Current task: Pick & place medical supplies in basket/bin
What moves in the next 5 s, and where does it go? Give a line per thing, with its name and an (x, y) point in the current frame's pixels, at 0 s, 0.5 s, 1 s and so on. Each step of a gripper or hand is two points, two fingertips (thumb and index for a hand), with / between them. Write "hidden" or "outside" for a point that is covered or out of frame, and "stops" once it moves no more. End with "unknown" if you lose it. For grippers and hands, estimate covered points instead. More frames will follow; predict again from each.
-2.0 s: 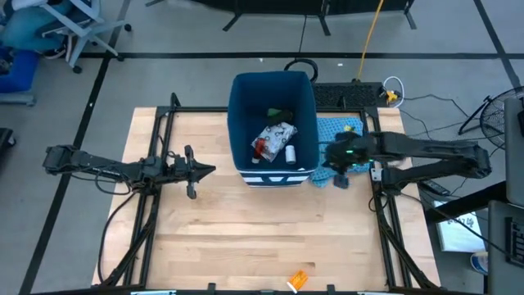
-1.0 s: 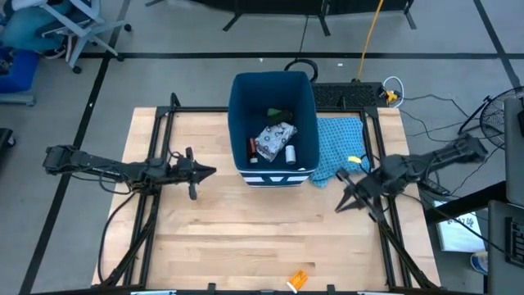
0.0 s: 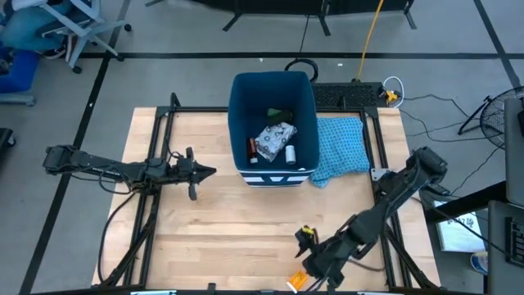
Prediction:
orange pill bottle with white cap: (297, 281) (297, 281) (297, 281) (295, 278) (292, 268) (313, 230) (330, 195) (303, 140) (272, 124) (259, 145) (259, 155)
robot's right gripper: (306, 271)/(297, 257) (304, 287)/(293, 271) (304, 288)/(294, 273) (300, 282)/(294, 274) (297, 274)/(291, 265) (320, 232)/(314, 222) (331, 204)/(327, 194) (313, 141)/(313, 129) (271, 131)/(270, 121) (267, 151)/(265, 143) (269, 161)/(267, 154)

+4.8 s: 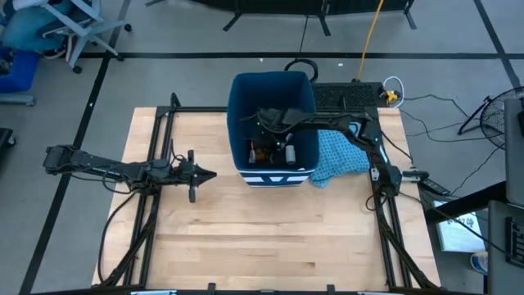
robot's left gripper: (217, 174)/(217, 175) (217, 174)/(217, 175) (217, 175)/(217, 176) (217, 175)/(217, 176) (217, 175)/(217, 176) (215, 179)/(215, 179) (213, 176)/(213, 176) (204, 173)/(204, 173) stops
robot's right gripper: (269, 160)/(267, 153) (268, 160)/(265, 151) (266, 143)/(265, 129) (289, 117)/(290, 109) (332, 150)/(332, 150) (331, 175)/(331, 175) (336, 172)/(336, 172) (339, 172)/(339, 172) (336, 174)/(336, 174) stops

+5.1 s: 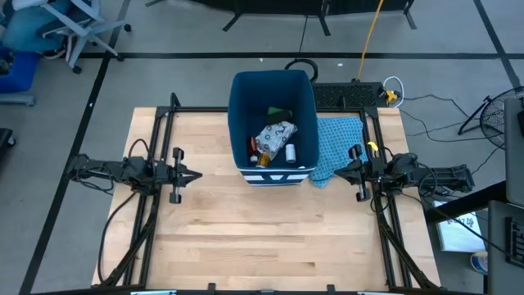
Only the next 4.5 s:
hand on the left: outside outside outside outside outside outside outside outside (53, 13)/(59, 21) (43, 9)/(52, 16)
hand on the right: outside outside outside outside outside outside outside outside (67, 18)/(70, 26) (85, 34)/(92, 43)

